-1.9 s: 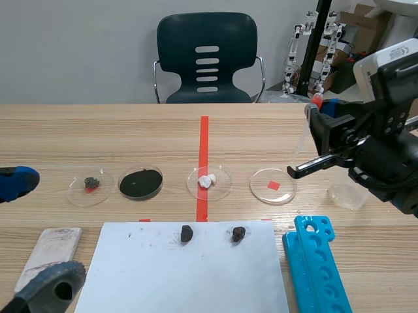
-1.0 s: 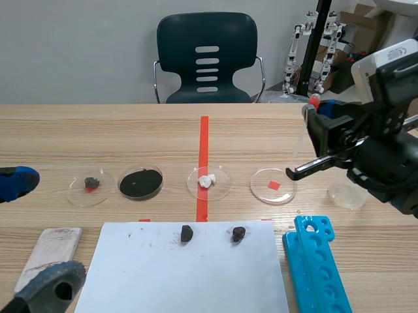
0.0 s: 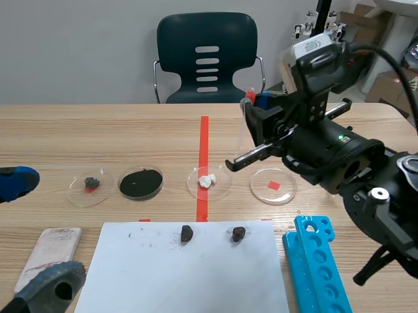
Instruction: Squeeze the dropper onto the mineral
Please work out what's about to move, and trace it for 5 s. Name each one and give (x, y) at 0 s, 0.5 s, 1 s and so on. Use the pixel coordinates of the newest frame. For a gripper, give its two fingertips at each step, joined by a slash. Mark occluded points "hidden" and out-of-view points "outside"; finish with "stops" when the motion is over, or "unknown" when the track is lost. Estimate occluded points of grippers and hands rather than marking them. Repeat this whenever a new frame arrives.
clear plastic dropper with red tape: (244, 120) (239, 119) (222, 123) (214, 132) stops
robot's right gripper: (246, 105)/(252, 103) (241, 106)/(246, 104) (223, 111)/(227, 109) (214, 119)/(219, 117) stops

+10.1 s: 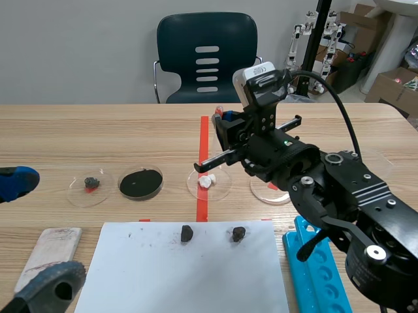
clear plastic dropper with red tape: (216, 132) (216, 132) (216, 132) (221, 127) (233, 116) (264, 138) (276, 155) stops
robot's right gripper: (217, 118)/(218, 118) (217, 118)/(218, 118) (217, 118)/(218, 118) (217, 118)/(218, 118) (235, 97)/(236, 97) (270, 117)/(272, 116) (283, 134)/(284, 133) stops

